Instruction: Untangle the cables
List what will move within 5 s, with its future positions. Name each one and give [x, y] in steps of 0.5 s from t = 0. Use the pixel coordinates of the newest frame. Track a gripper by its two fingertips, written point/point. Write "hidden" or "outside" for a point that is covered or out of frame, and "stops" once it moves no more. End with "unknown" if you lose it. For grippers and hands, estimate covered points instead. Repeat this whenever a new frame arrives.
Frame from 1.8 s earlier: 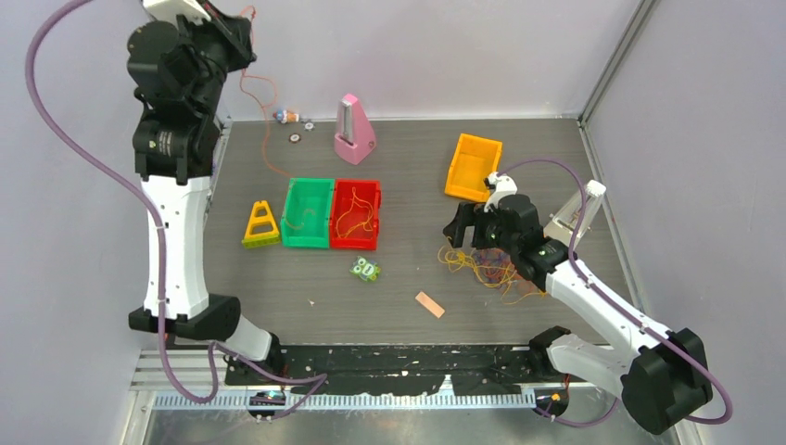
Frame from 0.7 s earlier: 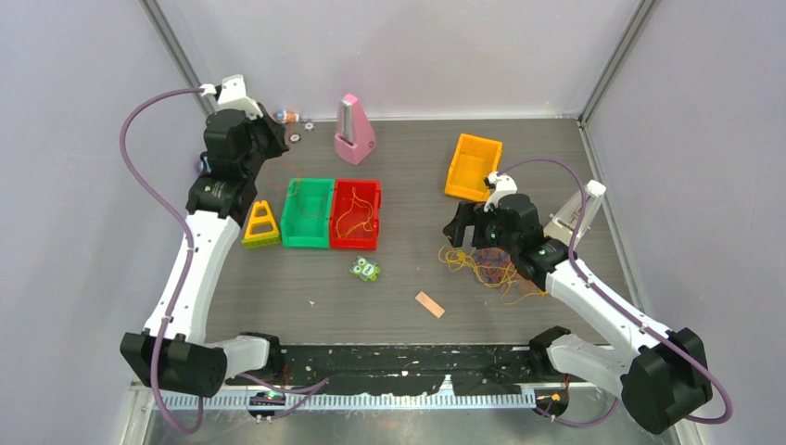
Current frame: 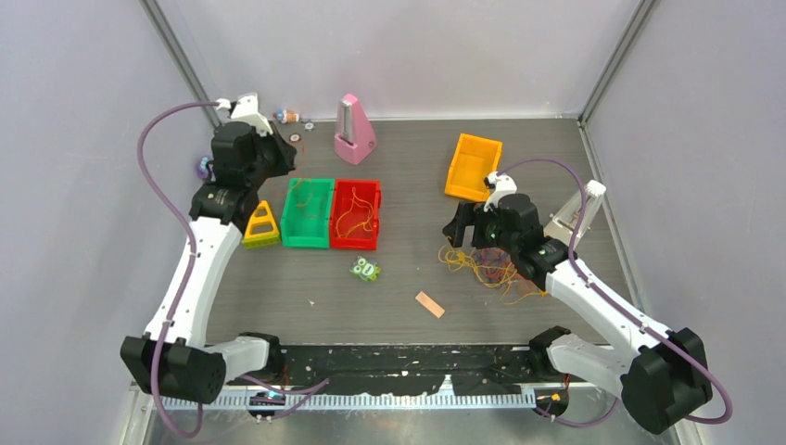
orange cable: [301, 191] [304, 209] [308, 213] stops
robot's left gripper: [293, 148]/[294, 148] [313, 203]/[314, 203] [316, 216]/[317, 216] [299, 207]/[328, 201] [271, 220]/[296, 199] [264, 232]/[275, 202] [266, 237]/[272, 207] [265, 238]/[269, 213] [266, 233]/[267, 233] [290, 204]/[290, 204] [317, 219]/[318, 219]

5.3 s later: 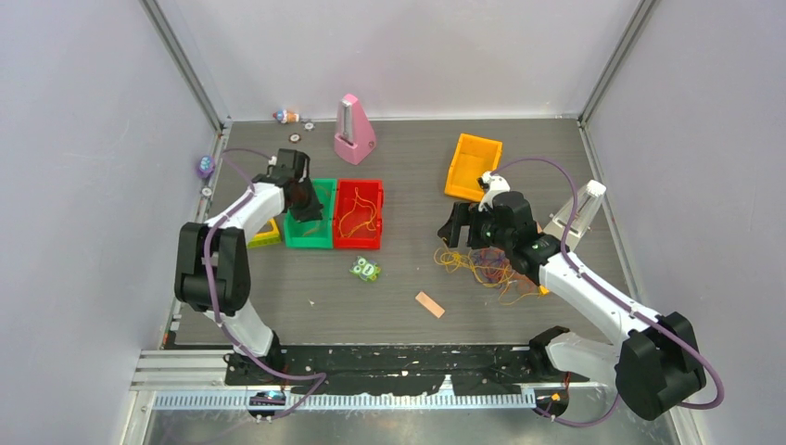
long yellow cable: [479, 269] [479, 269] [479, 269] [480, 269] [481, 269] [482, 268] [483, 268] [483, 268] [480, 269] [460, 277] [438, 286]
purple cable: [493, 261] [493, 261] [493, 261] [493, 261] [494, 261] [496, 261] [496, 261] [496, 261] [495, 263] [469, 260] [441, 257]
dark orange cable: [501, 267] [501, 267] [501, 267] [502, 267] [503, 267] [504, 267] [505, 267] [505, 267] [506, 274] [479, 272] [449, 269]
robot's left gripper: [320, 217]/[320, 217] [328, 227]/[329, 226] [324, 213]/[325, 212] [318, 221]/[321, 220] [299, 215]/[331, 204] [325, 213]/[362, 213] [322, 233]/[359, 234] [317, 240]/[353, 247] [337, 263]/[367, 274] [357, 270]/[382, 282] [376, 263]/[401, 275]
robot's right gripper: [440, 233]/[469, 230] [440, 232]/[469, 229] [440, 232]/[468, 230] [440, 232]/[469, 230] [441, 233]/[471, 231] [462, 226]/[496, 228] [493, 228]/[529, 238] [487, 238]/[520, 248] [488, 260]/[512, 268] [453, 261]/[454, 261] [446, 250]/[472, 253]

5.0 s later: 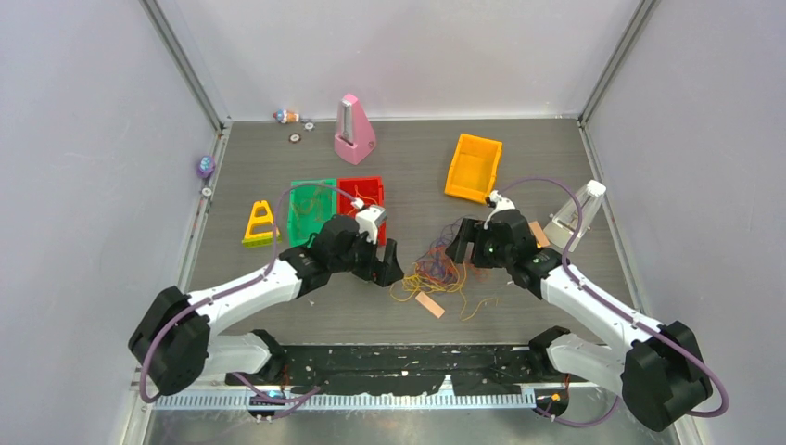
long yellow cable: [436, 286] [440, 290] [437, 286] [434, 286] [425, 282] [401, 270] [385, 259] [360, 252] [351, 251] [369, 254] [398, 257]
purple cable: [438, 257] [438, 259] [440, 264] [445, 262] [452, 257] [449, 257] [446, 251] [427, 254] [447, 250] [457, 249] [459, 251]
robot's left gripper: [379, 262]/[403, 274] [392, 278]/[411, 290] [398, 278]/[399, 278] [388, 272]/[388, 273] [376, 269]/[376, 270] [319, 247]/[319, 247] [286, 232]/[287, 232] [284, 232]/[285, 232] [289, 232]/[289, 232] [274, 224]/[274, 224] [260, 223]/[261, 223]
robot's right gripper: [447, 252]/[473, 254] [431, 272]/[458, 270] [422, 273]/[448, 268] [415, 270]/[433, 261] [405, 275]/[415, 269] [421, 265]/[449, 256] [453, 269]/[483, 269] [446, 251]/[478, 248] [380, 272]/[405, 251] [375, 260]/[379, 256] [448, 252]/[449, 252]

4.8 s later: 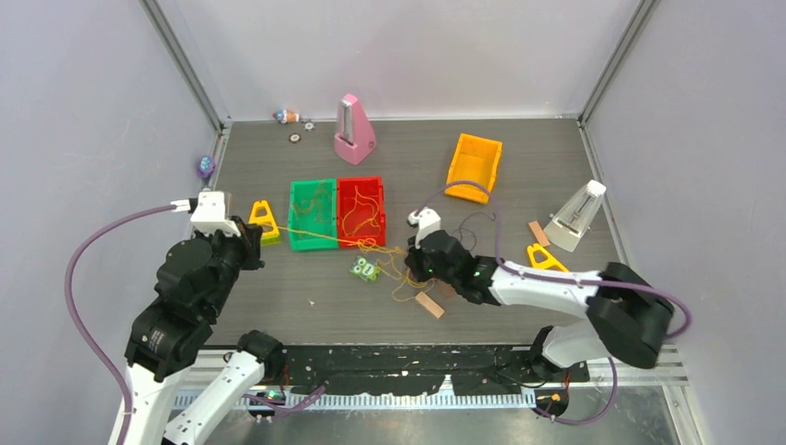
long yellow cable: [382, 257] [418, 256] [437, 251] [431, 247] [430, 249] [416, 228] [399, 220] [375, 222] [343, 232] [311, 241] [333, 250]
purple cable: [462, 248] [456, 254] [451, 259] [449, 263] [445, 264] [447, 262] [448, 260] [455, 256] [468, 251] [481, 245] [480, 247]
dark orange cable: [443, 275] [449, 272] [454, 269] [455, 270] [454, 270] [453, 270] [449, 270] [453, 267] [465, 262] [477, 257] [476, 256]
robot's left gripper: [259, 224]/[260, 224] [271, 223]/[272, 223] [327, 239]/[348, 244] [387, 233]/[407, 250] [423, 220]/[433, 230] [417, 206]/[417, 207] [402, 188]/[402, 188] [309, 179]/[310, 180] [257, 203]/[258, 203] [285, 212]/[286, 212] [335, 224]/[336, 224]
robot's right gripper: [408, 260]/[409, 259] [474, 262]/[475, 262] [451, 237]/[452, 236] [436, 242]/[437, 241] [428, 252]/[428, 251] [425, 263]/[449, 246] [413, 260]/[439, 247] [437, 257]/[467, 256] [474, 252]/[504, 262] [452, 247]/[484, 244] [419, 248]/[442, 231]

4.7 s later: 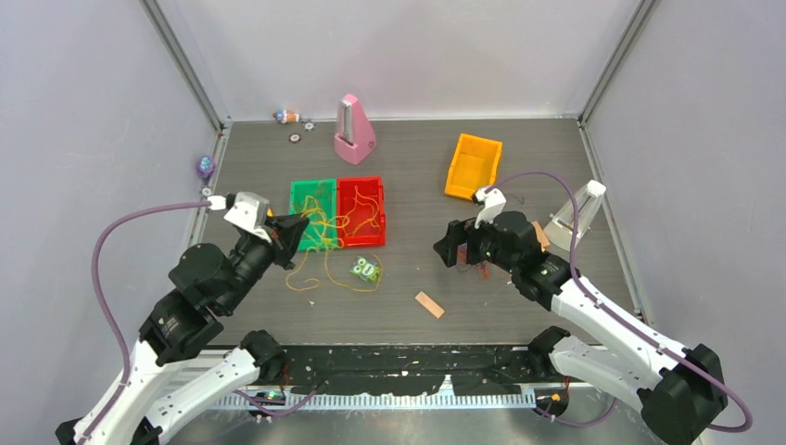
long yellow cable: [323, 243] [343, 257] [363, 269] [372, 266] [380, 263] [417, 208] [461, 136] [480, 119] [483, 128] [474, 161] [465, 192]
robot's left gripper: [309, 216]/[310, 216] [353, 231]/[354, 232] [374, 242]/[375, 242] [379, 243]/[379, 244] [351, 230]/[376, 256] [326, 232]/[357, 248] [318, 236]/[351, 249] [319, 237]/[352, 249] [327, 239]/[360, 251] stops
robot's right gripper: [435, 246]/[464, 236] [412, 250]/[429, 228] [373, 258]/[386, 228] [362, 257]/[369, 241] [385, 238]/[386, 237] [437, 165]/[438, 164] [484, 72]/[486, 72] [503, 17]/[505, 17] [494, 42]/[496, 42] [480, 124]/[481, 124] [470, 177]/[478, 177]

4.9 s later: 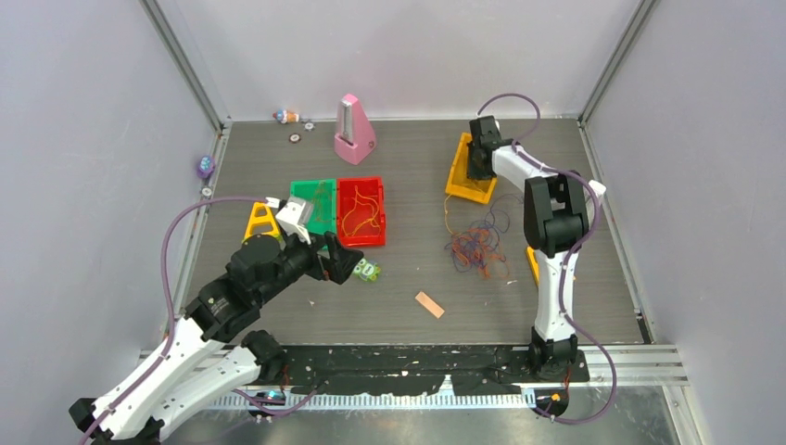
long yellow cable: [465, 192] [465, 189] [465, 187] [465, 187] [465, 186] [414, 177] [385, 198] [376, 221] stops
robot's left gripper: [331, 239]/[363, 251] [329, 241]/[361, 253] [326, 242]/[358, 255] [326, 244]/[358, 256] [326, 244]/[358, 256] [313, 241]/[348, 253] [285, 242]/[324, 248] [280, 245]/[320, 251] [279, 246]/[319, 251] [290, 249]/[329, 256] [312, 252]/[348, 261]
robot's right gripper: [472, 177]/[477, 177] [469, 151]/[490, 153] [465, 148]/[486, 150] [462, 165]/[484, 166] [474, 159]/[475, 159] [421, 129]/[423, 128] [362, 145]/[363, 144] [356, 198]/[357, 198] [356, 221]/[366, 217] [364, 189]/[398, 176] [424, 226]/[456, 214]

